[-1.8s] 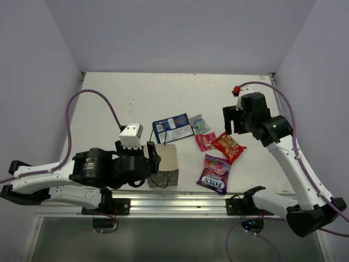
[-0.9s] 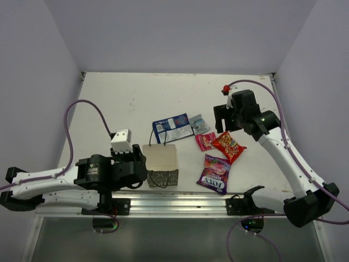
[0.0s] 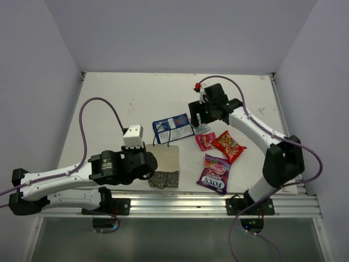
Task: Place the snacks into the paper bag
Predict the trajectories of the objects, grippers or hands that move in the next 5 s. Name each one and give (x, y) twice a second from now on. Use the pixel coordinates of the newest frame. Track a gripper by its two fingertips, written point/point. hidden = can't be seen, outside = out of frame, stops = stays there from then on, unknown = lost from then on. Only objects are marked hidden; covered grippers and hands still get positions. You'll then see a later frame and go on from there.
paper bag with handles: (162, 166) (160, 167) (158, 168) (156, 168) (156, 168) (155, 168) (154, 168) (155, 169) (158, 169) (160, 168) (162, 168)
blue and white snack packet: (173, 129) (173, 129) (174, 129) (175, 129) (175, 129) (173, 130) (171, 132) (176, 134) (191, 114) (179, 126) (167, 136)
robot's left gripper: (146, 155)/(146, 155) (143, 155)/(143, 155) (139, 156)/(139, 156) (138, 157)/(138, 157) (138, 157)/(138, 157) (138, 157)/(138, 157) (137, 157)/(137, 157) (137, 157)/(137, 157) (139, 157)/(139, 157) (146, 154)/(146, 154) (148, 153)/(148, 153)
robot's right gripper: (192, 124)/(205, 119) (176, 122)/(187, 117) (176, 125)/(186, 120) (178, 123)/(190, 117) (179, 125)/(189, 119) (186, 123)/(186, 123) (179, 129)/(191, 121) (186, 127)/(186, 127) (196, 80)/(196, 80) (187, 95)/(187, 95) (169, 121)/(169, 121)

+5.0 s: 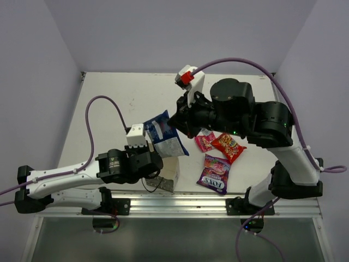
blue and white snack packet: (166, 136) (170, 155) (175, 156) (165, 164) (162, 167) (162, 167) (161, 166) (159, 166) (159, 165) hidden hidden
purple Fox's candy packet: (215, 174) (215, 174) (215, 174) (215, 174) (215, 174) (215, 174) (214, 170) (203, 144) (168, 142) (159, 155) (155, 155)
robot's right gripper: (168, 120)/(168, 120) (168, 142)/(168, 142) (173, 140)/(173, 140) (163, 154)/(164, 153) (178, 142)/(194, 128) (207, 161)/(223, 155) (206, 169)/(214, 167) (201, 141)/(201, 141) (156, 138)/(157, 138) (147, 148)/(147, 148) (147, 150)/(147, 150)

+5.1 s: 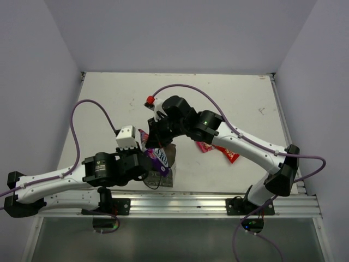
purple Fox's candy packet: (154, 153) (156, 142) (154, 139) (156, 140) (161, 147) (163, 157) (160, 168) (160, 170) stops
red snack packet: (228, 147) (228, 147) (228, 147) (228, 147) (228, 147) (228, 147) (228, 147) (228, 147) (228, 147) (229, 147) (228, 138)
robot's right gripper: (147, 145)/(148, 145) (151, 133)/(151, 132) (150, 129)/(150, 129) (153, 131)/(154, 131) (157, 137)/(158, 137) (162, 150)/(162, 149) (156, 168)/(156, 168) (150, 161)/(163, 150) (204, 135)/(222, 131) (220, 145)/(237, 144) (228, 142)/(228, 142)

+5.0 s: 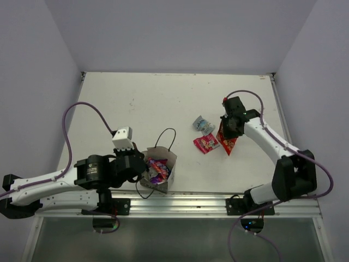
red snack packet: (227, 137) (175, 145) (157, 161) (151, 157) (154, 160) (157, 164) (154, 165) stops
robot's right gripper: (226, 137)/(226, 137) (172, 135)/(173, 135) (157, 163)/(157, 163) (149, 154)/(150, 154) (157, 160)/(158, 159) (156, 168)/(158, 165) (152, 155)/(164, 140) (199, 136)/(214, 132) (196, 140)/(209, 137) (202, 141)/(206, 140) (201, 130)/(202, 130)

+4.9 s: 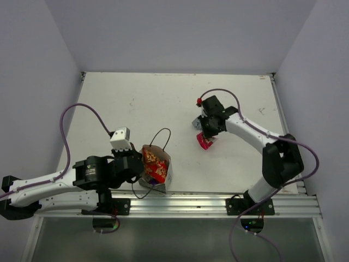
small pink snack packet: (207, 140) (161, 144) (156, 171) (155, 170) (154, 172) (154, 173) stops
small silver-blue snack packet: (203, 126) (203, 126) (203, 126) (203, 126) hidden (203, 126) (203, 126) (204, 124) (191, 118) (170, 146) (154, 170)
robot's right gripper: (204, 137)/(205, 137) (160, 140)/(161, 139) (153, 167)/(153, 166) (151, 166)/(152, 165) (143, 158)/(152, 147) (191, 118)/(202, 114) (194, 126)/(204, 124) (201, 126)/(203, 126) (196, 122)/(196, 122) (153, 154)/(153, 154) (154, 171)/(154, 171)

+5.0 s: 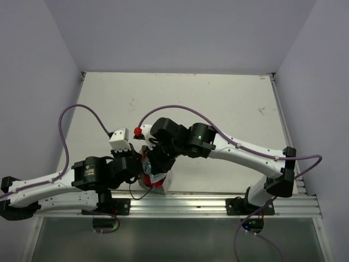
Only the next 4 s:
paper bag with handles: (155, 170) (155, 170) (155, 170) (158, 168) (170, 160) (184, 149) (185, 144) (185, 141) (185, 140)
red snack packet: (153, 168) (153, 168) (153, 168) (155, 167) (168, 158) (181, 146) (184, 142) (183, 137) (183, 136)
small pink snack packet: (154, 175) (154, 175) (154, 175) (156, 174) (170, 165) (189, 152) (191, 147) (190, 142) (190, 141)
small silver-blue snack packet: (154, 170) (153, 166) (154, 165) (157, 164) (174, 161) (191, 149) (190, 145) (188, 137) (188, 136)
robot's left gripper: (141, 155)/(141, 155) (141, 156)/(141, 156) (142, 155)/(142, 155) (142, 155)/(142, 155) (154, 152)/(154, 152) (171, 144)/(171, 144) (171, 138)/(176, 140) (165, 121)/(177, 123) (146, 120)/(160, 120)
robot's right gripper: (154, 171)/(154, 171) (151, 167)/(155, 162) (159, 161)/(163, 156) (167, 168)/(171, 164) (181, 161)/(181, 161) (199, 137)/(199, 137) (193, 138)/(198, 135) (196, 120)/(211, 113) (211, 115)/(230, 109)

